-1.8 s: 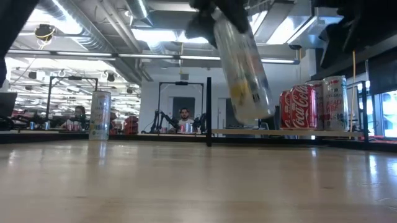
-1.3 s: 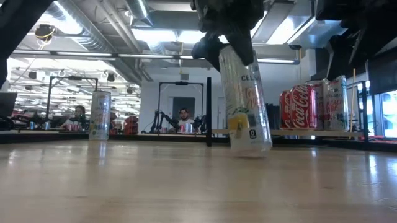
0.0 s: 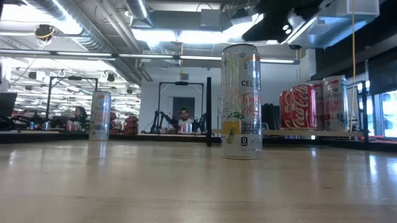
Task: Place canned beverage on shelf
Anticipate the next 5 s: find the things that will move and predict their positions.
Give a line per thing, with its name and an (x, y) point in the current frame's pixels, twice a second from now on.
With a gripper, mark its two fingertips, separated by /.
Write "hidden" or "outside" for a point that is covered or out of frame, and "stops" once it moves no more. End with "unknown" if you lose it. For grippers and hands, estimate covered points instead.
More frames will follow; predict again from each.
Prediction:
white Celsius can with yellow fruit print: (241, 102) (242, 102) (244, 102) (254, 101) (263, 100) (270, 100) (271, 101) stops
robot's left gripper: outside (82, 2)/outside outside outside outside outside (108, 2)/outside (125, 4)/outside (137, 37)/(154, 25) (103, 59)/(120, 60) (95, 80)/(112, 83)
robot's right gripper: (254, 15)/(244, 40) (225, 58)/(230, 70) (231, 67)/(235, 77) (240, 49)/(245, 59) (253, 66)/(262, 67) (261, 87)/(269, 87) (260, 89)/(273, 89) (252, 65)/(263, 67) (232, 22)/(236, 32) (233, 39)/(238, 45) (230, 38)/(234, 44)

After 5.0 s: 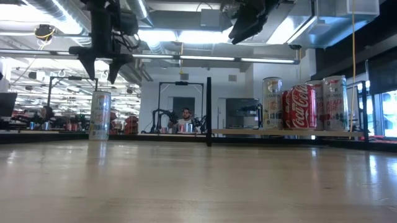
white Celsius can with orange lettering: (100, 116) (100, 116) (105, 114) (115, 111) (124, 107) (166, 74) (197, 90) (221, 103) (227, 103) (229, 103) (231, 103)
robot's left gripper: (95, 80)/(112, 83) (97, 88)/(114, 90) (95, 93)/(111, 96) (99, 101)/(112, 102) (121, 91)/(131, 90) (158, 59)/(167, 51) (190, 59)/(202, 49) (215, 80)/(229, 71) (217, 60)/(237, 40) (167, 13)/outside (115, 18)/outside
robot's right gripper: (230, 38)/(234, 44) (231, 38)/(234, 44) (233, 40)/(234, 45) (233, 40)/(234, 45) (240, 42)/(241, 52) (268, 24)/(260, 44) (298, 44)/(283, 61) (306, 53)/(293, 67) (300, 54)/(289, 66) (283, 38)/(277, 58) outside/(234, 27)

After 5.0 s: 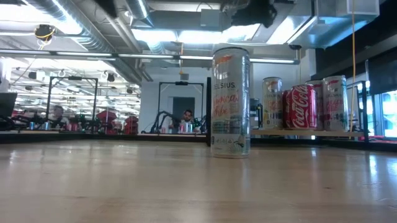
white Celsius can with orange lettering: (231, 103) (231, 103) (231, 103) (252, 77) (266, 86) (280, 95) (279, 100) stops
robot's left gripper: (115, 18)/outside (67, 37)/(54, 8) (75, 34)/(60, 8) (80, 33)/(64, 9) (98, 32)/(92, 8) (114, 24)/outside (117, 23)/outside (117, 23)/outside (129, 10)/outside outside outside
robot's right gripper: outside/(234, 27) (216, 38)/(223, 59) (222, 71)/(232, 83) (245, 50)/(247, 59) (271, 53)/(269, 57) (278, 74)/(273, 77) (277, 82)/(272, 84) (278, 80)/(273, 80) (254, 14)/(250, 31) outside outside

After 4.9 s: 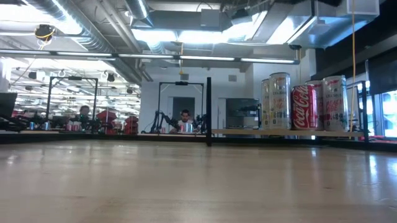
robot's left gripper: outside outside outside outside (182, 38)/(184, 15) (188, 98)/(192, 88) (188, 65)/(191, 40) outside (72, 13)/outside (82, 10)/outside (87, 11)/outside
robot's right gripper: outside/(291, 5) outside outside outside outside outside outside outside outside/(228, 10) (190, 38)/(199, 59) (188, 73)/(199, 90)

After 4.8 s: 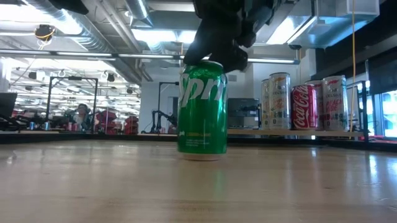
green Sprite can: (203, 111) (204, 110) (207, 110) (220, 91) (237, 68) (242, 87) (247, 103) (247, 105) (248, 107) stops
robot's right gripper: (189, 66)/(199, 83) (191, 77)/(200, 90) (196, 81)/(210, 101) (193, 69)/(203, 81) (225, 49)/(233, 57) (231, 72)/(241, 75) (236, 89)/(246, 91) (238, 93)/(247, 95) (236, 93)/(250, 95) (234, 46)/(244, 58) outside

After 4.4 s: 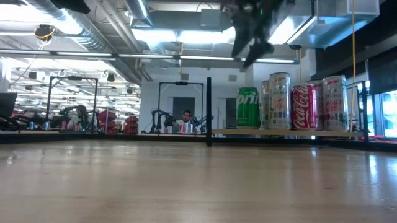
green Sprite can: hidden hidden hidden hidden hidden hidden hidden (346, 32) (282, 32) (267, 58) (257, 79)
robot's left gripper: (88, 11)/outside (88, 10)/outside (94, 4)/outside (94, 3)/outside (94, 3)/outside (94, 3)/outside (94, 3)/outside (94, 3)/outside outside outside outside
robot's right gripper: (233, 60)/(244, 69) outside/(313, 12) outside outside outside outside outside outside (289, 25)/(292, 38) (269, 53)/(277, 58) (259, 75)/(268, 76)

